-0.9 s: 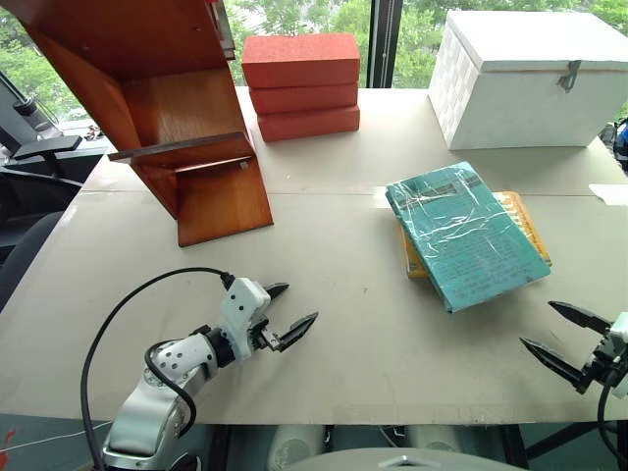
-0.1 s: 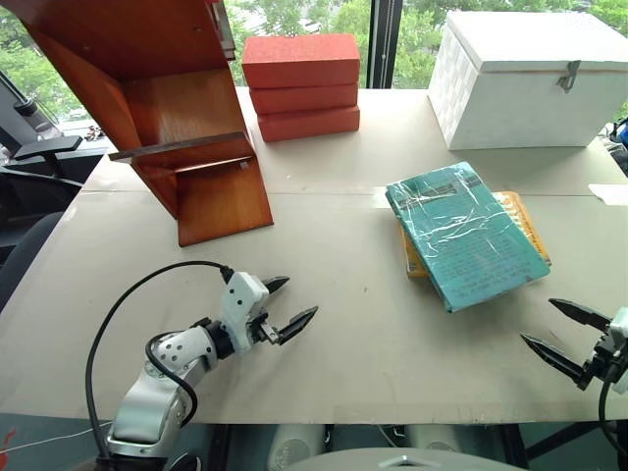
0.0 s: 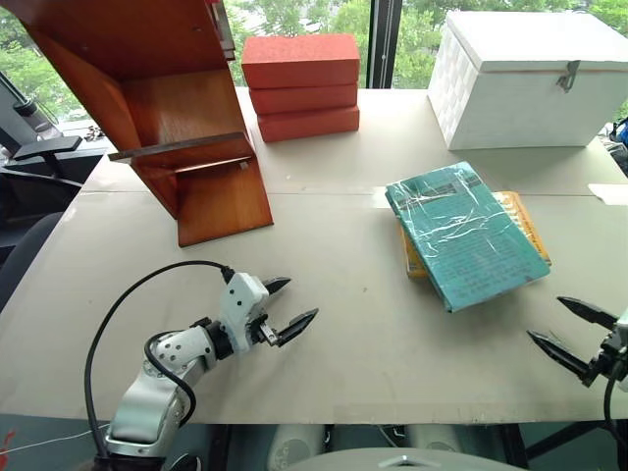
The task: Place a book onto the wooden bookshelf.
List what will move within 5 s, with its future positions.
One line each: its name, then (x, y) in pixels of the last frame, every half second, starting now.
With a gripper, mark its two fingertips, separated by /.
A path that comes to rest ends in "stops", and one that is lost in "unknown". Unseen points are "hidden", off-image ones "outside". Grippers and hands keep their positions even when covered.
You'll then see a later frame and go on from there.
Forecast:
teal book: (462, 233) (462, 233) (452, 236) (430, 243) (420, 247) (421, 247) (425, 246) (429, 242) (413, 144) (379, 71) (268, 83)
left gripper: (291, 279)/(319, 309) (297, 230)/(313, 274) (296, 212)/(308, 259) (295, 214)/(307, 261) (320, 241)/(338, 269) (364, 267)/(381, 269) (391, 271)/(399, 265) (398, 266)/(404, 261) (376, 186)/(380, 181) (324, 93)/(322, 88) (224, 99)/(228, 106)
right gripper: (556, 297)/(526, 331) (550, 234)/(536, 245) (518, 222)/(512, 225) (481, 231)/(476, 235) (517, 230)/(500, 254) (559, 237)/(533, 278) (565, 255)/(539, 303) (573, 267)/(545, 319) (571, 223)/(543, 273) (551, 153)/(529, 198) (521, 123)/(508, 162)

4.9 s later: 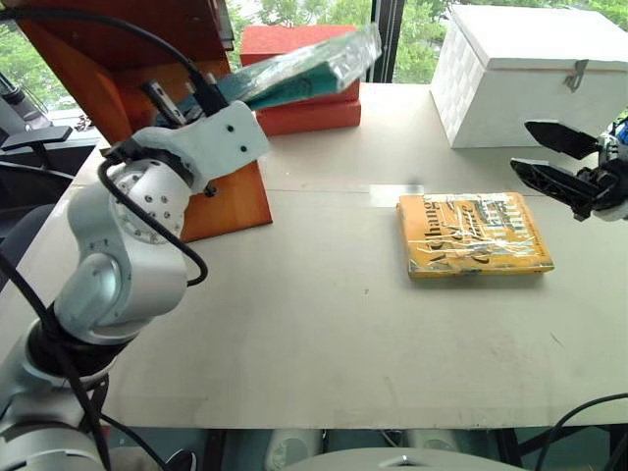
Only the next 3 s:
teal book: (278, 80) (228, 92) (206, 109) (198, 119) (206, 119) stops
left gripper: (233, 98)/(237, 104) (191, 105)/(194, 114) (174, 113)/(177, 122) (151, 111)/(165, 133) (151, 132)/(190, 164) (210, 212)/(258, 232) (271, 276)/(306, 299)
right gripper: (524, 123)/(510, 162) (511, 123)/(499, 162) (510, 120)/(498, 159) (508, 119)/(497, 158) (508, 128)/(497, 166) (511, 203)/(494, 237) (520, 311)/(493, 342)

